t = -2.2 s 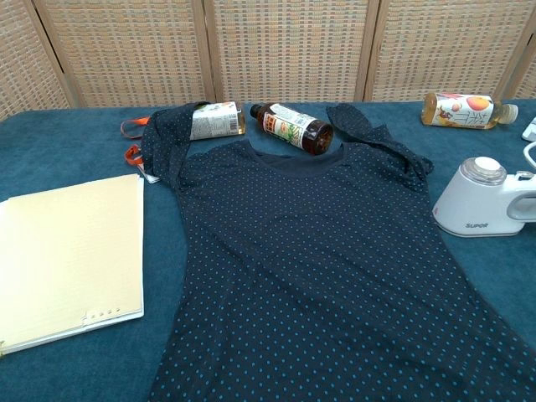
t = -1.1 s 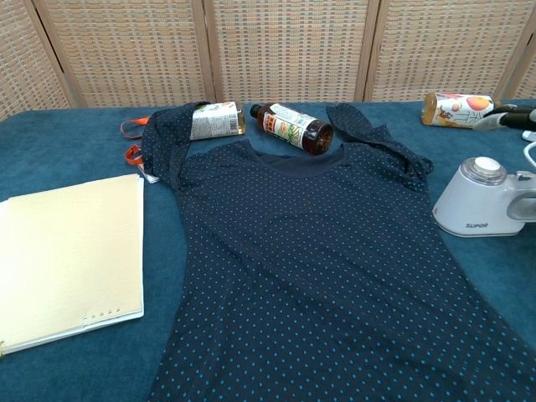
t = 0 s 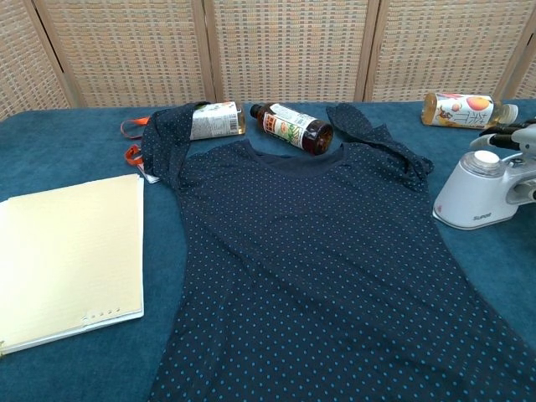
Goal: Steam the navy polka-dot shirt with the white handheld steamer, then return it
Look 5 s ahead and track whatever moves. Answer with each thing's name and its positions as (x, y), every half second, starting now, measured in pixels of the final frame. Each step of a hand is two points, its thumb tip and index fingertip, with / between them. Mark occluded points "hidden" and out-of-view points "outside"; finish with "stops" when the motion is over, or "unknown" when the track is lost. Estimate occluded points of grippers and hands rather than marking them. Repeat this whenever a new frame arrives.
white handheld steamer: (488, 189) (489, 186) (487, 181) (477, 139) (433, 105) (346, 160) (306, 259) (300, 336) (306, 340) (335, 292) (379, 235)
five-fingered robot hand: (530, 194)/(472, 145) (531, 187)/(476, 147) (525, 175)/(486, 149) (517, 134)/(487, 111) (474, 96)/(440, 72) (385, 144)/(344, 121) (348, 231)/(297, 213) (348, 297)/(289, 285) (350, 303)/(293, 294) (371, 263)/(322, 251) (410, 214)/(368, 196)

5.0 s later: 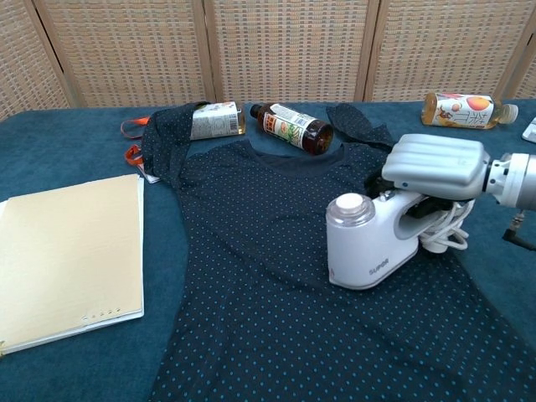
white handheld steamer: (379, 235) (378, 234) (338, 294) (327, 343) (315, 255) (317, 207) (319, 214) (314, 243) (309, 304) (313, 333) (328, 304)
five-fingered robot hand: (410, 214)/(368, 196) (410, 217)/(370, 196) (378, 265)/(331, 250) (369, 305)/(312, 296) (354, 234)/(311, 214) (350, 197)/(316, 173) (351, 204)/(318, 181) (349, 230)/(313, 207) (356, 280)/(308, 259) (363, 301)/(310, 285) (373, 275)/(323, 260)

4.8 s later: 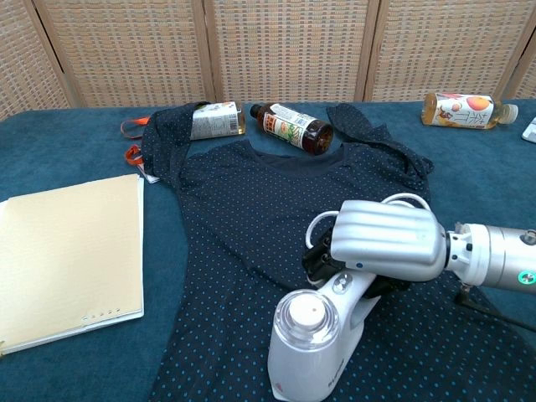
white handheld steamer: (317, 329) (346, 265) (338, 277) (313, 321) (328, 318) (366, 270) (358, 287) (337, 353) (365, 333) (397, 280) (397, 212)
five-fingered robot hand: (365, 296)/(312, 283) (384, 243)/(340, 226) (379, 253)/(334, 237) (358, 289)/(308, 276) (373, 284)/(321, 273) (405, 247)/(358, 232) (399, 262)/(351, 246) (383, 312)/(327, 303) (409, 293)/(353, 286) (437, 252)/(386, 240) (435, 196)/(392, 174)

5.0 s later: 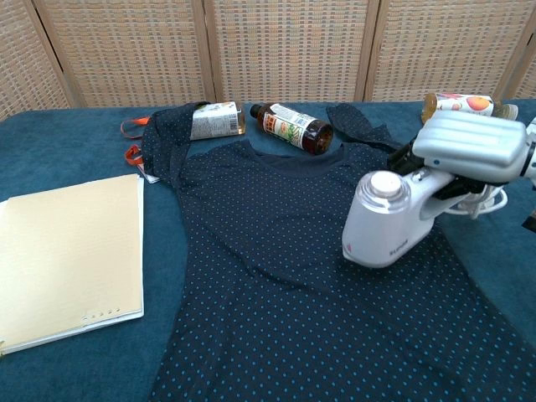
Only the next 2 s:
white handheld steamer: (397, 212) (435, 125) (468, 158) (473, 162) (472, 167)
five-fingered robot hand: (435, 196)/(392, 174) (470, 122)/(441, 98) (497, 154)/(473, 131) (515, 161)/(464, 108) (528, 169)/(463, 107)

